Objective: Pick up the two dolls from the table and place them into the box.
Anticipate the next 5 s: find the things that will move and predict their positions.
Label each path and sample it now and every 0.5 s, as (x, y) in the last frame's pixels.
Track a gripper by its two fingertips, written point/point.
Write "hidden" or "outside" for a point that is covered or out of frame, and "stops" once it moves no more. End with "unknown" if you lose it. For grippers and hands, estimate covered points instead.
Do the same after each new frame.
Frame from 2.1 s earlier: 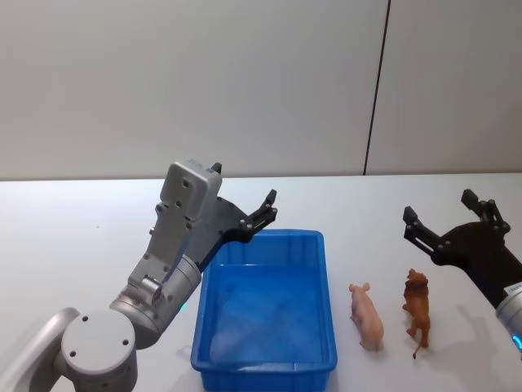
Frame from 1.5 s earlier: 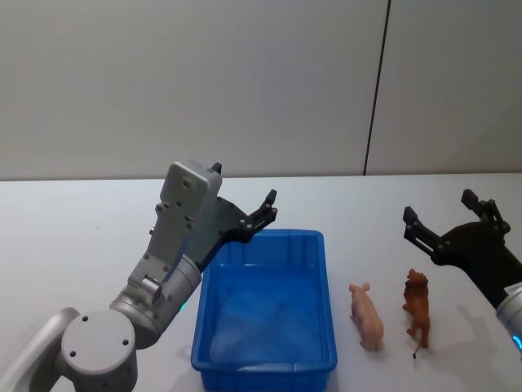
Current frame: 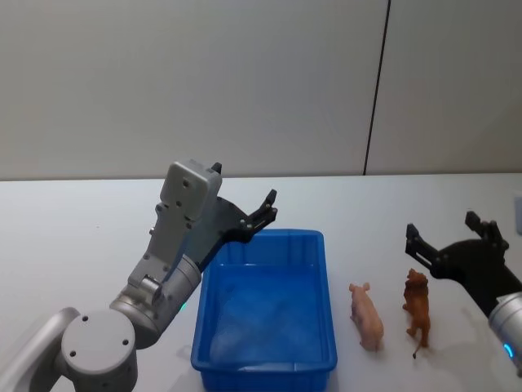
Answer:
brown toy lion: (417, 306) (417, 306) (417, 306) (417, 306) (417, 306) (415, 288) (413, 271) (376, 264) (329, 260) (283, 280) (245, 309)
robot's right gripper: (410, 231)/(466, 218) (413, 265)/(468, 255) (410, 296)/(463, 286) (403, 314)/(454, 305) (399, 319)/(436, 311) (408, 320)/(423, 317) (407, 293)/(422, 290) (380, 272)/(395, 266) (329, 277)/(342, 268) (274, 291)/(294, 273) (264, 300)/(302, 267)

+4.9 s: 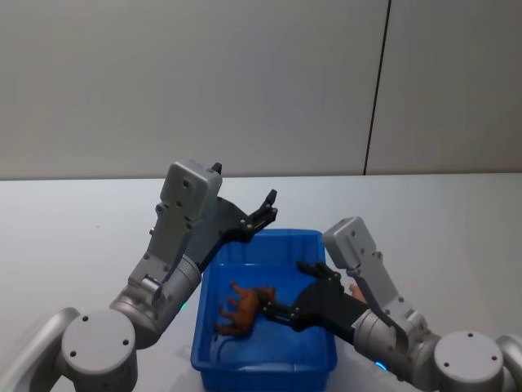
pink toy pig: (366, 317) (366, 317) (366, 317) (366, 317) (366, 317) (366, 317) (366, 315) (361, 295) (349, 262) (315, 259) (294, 301)
robot's right gripper: (263, 299)/(297, 268) (289, 292)/(331, 262) (338, 290)/(386, 268) (362, 310)/(412, 293) (351, 321)/(400, 305) (345, 329)/(390, 315) (351, 332)/(375, 325) (352, 314)/(370, 308) (340, 279)/(358, 271) (301, 274)/(318, 264) (271, 287)/(304, 267)

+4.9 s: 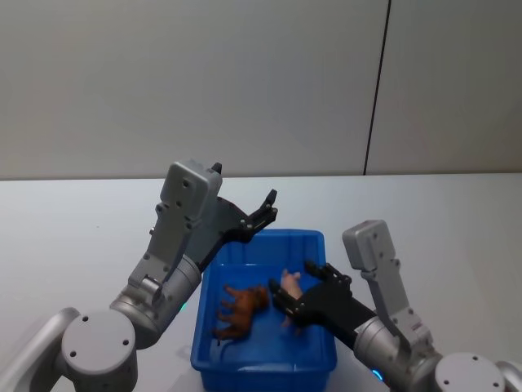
robot's left gripper: (219, 165)/(271, 191) (219, 165)/(271, 191) (219, 165)/(271, 191) (219, 165)/(270, 192) (199, 178)/(251, 203) (163, 203)/(214, 222) (123, 236)/(175, 248) (105, 267)/(156, 275) (103, 285)/(153, 291) (109, 291)/(148, 296) (120, 295)/(136, 298)
robot's right gripper: (273, 286)/(304, 268) (281, 279)/(327, 255) (333, 269)/(384, 252) (358, 271)/(411, 256) (366, 271)/(420, 258) stops

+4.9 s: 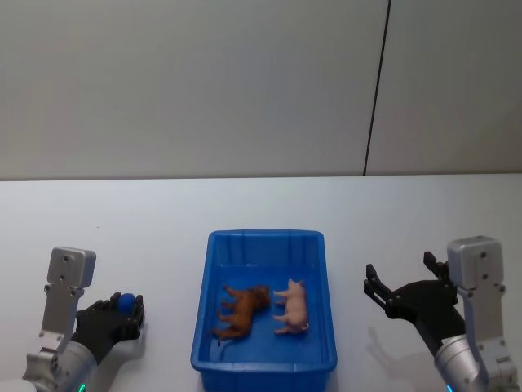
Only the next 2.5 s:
small rounded blue toy: (128, 314) (140, 290) (157, 267) (195, 251) (250, 293) (303, 351)
robot's left gripper: (118, 295)/(137, 298) (126, 285)/(138, 287) (154, 251)/(162, 254) (195, 235)/(201, 238) (236, 234)/(249, 245) (258, 232)/(287, 262)

